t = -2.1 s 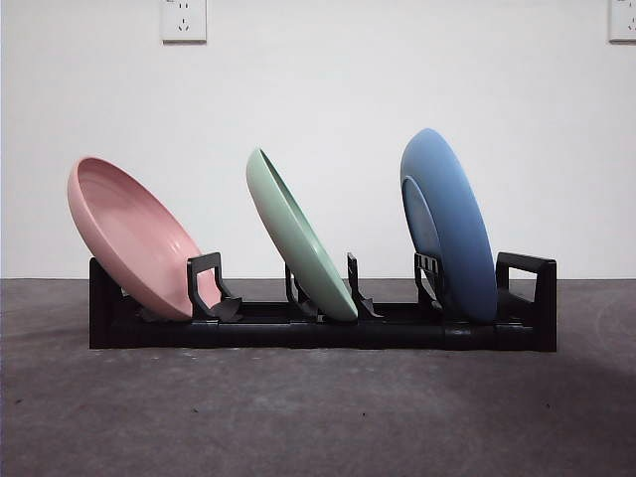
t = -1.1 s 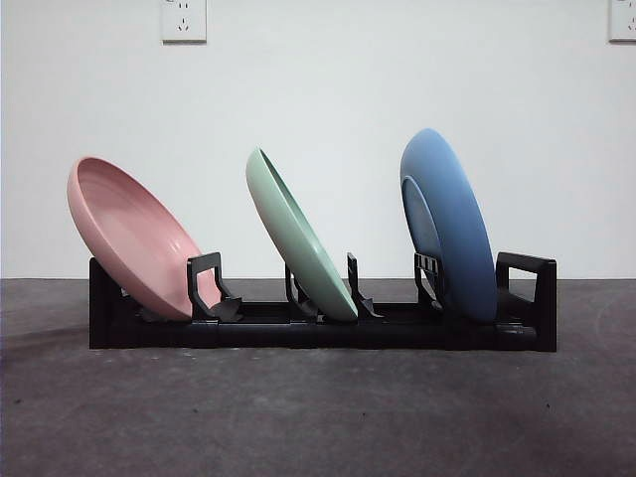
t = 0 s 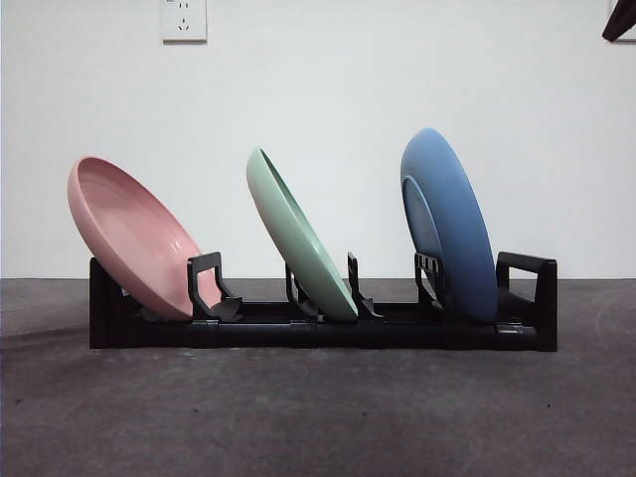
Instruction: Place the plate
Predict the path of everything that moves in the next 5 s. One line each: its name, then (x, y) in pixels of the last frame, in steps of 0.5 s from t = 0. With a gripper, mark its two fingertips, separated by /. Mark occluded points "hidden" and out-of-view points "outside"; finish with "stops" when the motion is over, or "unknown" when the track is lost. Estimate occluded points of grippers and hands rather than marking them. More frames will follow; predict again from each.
blue plate: (449, 226) (449, 226) (449, 226) (444, 160) (466, 116) (504, 106) (378, 250) (329, 352) (310, 396) stops
left gripper: outside outside outside outside outside outside outside outside outside (1, 78)/(69, 66) (52, 166)/(116, 171)
right gripper: (561, 0)/(603, 38) (456, 49)/(507, 92) (404, 138)/(448, 156) (407, 87)/(423, 81) (435, 38)/(449, 31) (475, 22)/(489, 13) (331, 250)/(343, 231) (282, 394)/(293, 371) (170, 162)/(264, 182) (394, 9)/(457, 27) (455, 0)/(505, 29)

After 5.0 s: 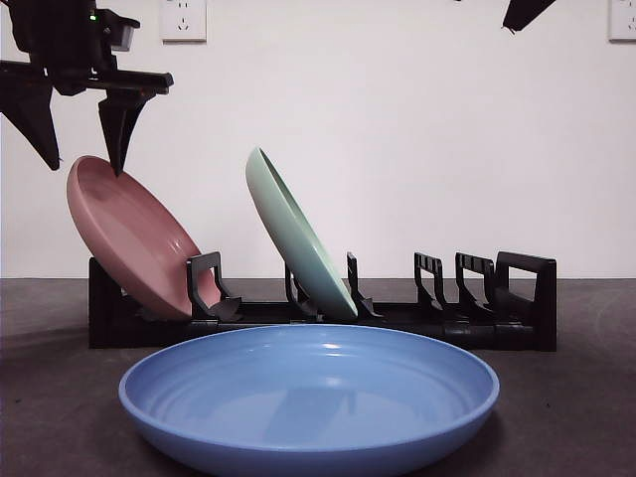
pink plate: (143, 238) (125, 189) (135, 34) (124, 38) (156, 291) (245, 351) (294, 374) (304, 380) stops
green plate: (301, 236) (301, 236) (301, 236) (301, 236) (301, 236) (301, 236) (301, 236) (301, 236) (301, 236) (301, 236) (312, 161)
left gripper: (55, 170)/(118, 176) (67, 122)/(83, 124) outside outside (5, 260)/(23, 256) (96, 304)/(115, 304) (134, 318)/(160, 315) (111, 207)/(190, 164) outside outside outside
right gripper: (457, 0)/(507, 30) (483, 0)/(535, 14) outside outside outside outside outside outside (300, 23)/(354, 71) (242, 131)/(280, 148) outside

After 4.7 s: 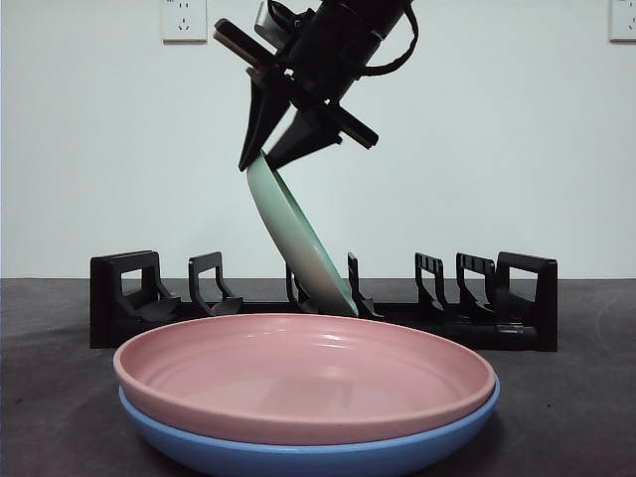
green plate: (301, 236) (322, 94) (336, 32) (332, 177) (310, 322) (301, 363) (306, 364) stops
right gripper: (241, 170)/(269, 168) outside outside (264, 264)/(277, 245) (247, 347)/(263, 323) (343, 253)/(372, 239) (511, 36)/(553, 45) (596, 0)/(634, 6) outside outside outside

